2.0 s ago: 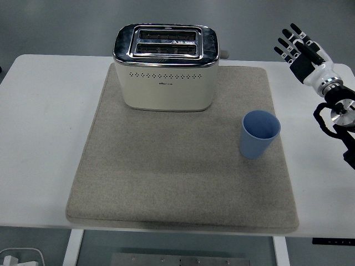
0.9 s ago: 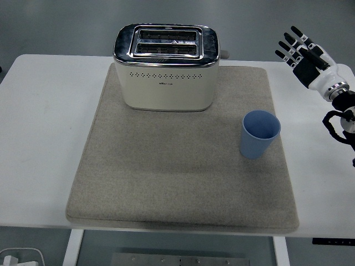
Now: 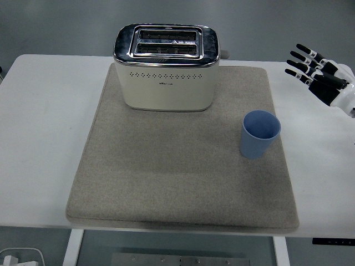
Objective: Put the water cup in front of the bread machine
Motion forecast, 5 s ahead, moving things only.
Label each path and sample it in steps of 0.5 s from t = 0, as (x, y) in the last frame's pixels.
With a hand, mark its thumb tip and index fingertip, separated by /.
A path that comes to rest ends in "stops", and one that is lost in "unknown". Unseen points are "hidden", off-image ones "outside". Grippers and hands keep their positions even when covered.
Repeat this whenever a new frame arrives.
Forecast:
black and white robot hand: (315, 76)/(297, 45) (331, 84)/(314, 53) (346, 95)/(330, 64) (353, 88)/(346, 59) (354, 79)/(352, 51) (354, 85)/(350, 57) (344, 99)/(341, 74) (323, 110)/(320, 85) (320, 113)/(318, 87) (326, 111)/(324, 85) (322, 105)/(321, 78)

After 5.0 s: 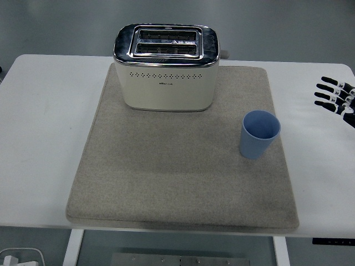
black and white robot hand: (323, 105)/(322, 78) (310, 109)/(308, 83) (314, 103)/(313, 76) (330, 78)/(331, 51) outside outside (331, 53)/(343, 24) (327, 48)/(339, 18) (323, 61)/(328, 27) (324, 99)/(321, 65) (311, 124)/(303, 90)

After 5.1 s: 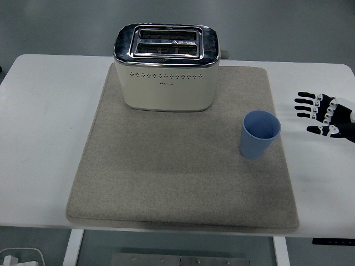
blue plastic cup: (260, 134) (260, 134) (260, 134) (259, 133) (258, 133) (258, 134) (256, 130) (245, 122) (216, 115) (178, 116) (156, 118)
black and white robot hand: (308, 129)/(298, 94) (288, 134)/(278, 99) (276, 141)/(266, 106) (270, 141)/(260, 107) (262, 144)/(252, 108) (254, 147)/(243, 111) (250, 142)/(240, 107) (239, 133)/(229, 100) (210, 128)/(198, 94) (172, 130)/(159, 94) (150, 133)/(138, 96)

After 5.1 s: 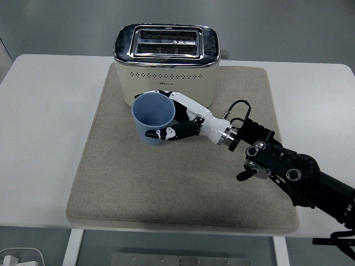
blue plastic cup: (153, 119) (154, 121) (160, 121) (159, 122) (159, 124) (164, 124) (170, 124) stops
black and white robot hand: (146, 134)/(135, 96) (147, 134)/(140, 101) (152, 134)/(146, 100) (152, 135)/(147, 99) (152, 136)/(147, 99) (161, 131)/(155, 95) (175, 126)/(167, 89) (186, 122)/(177, 85) (211, 117)/(200, 80) (240, 103)/(234, 67) (253, 77)/(255, 48)

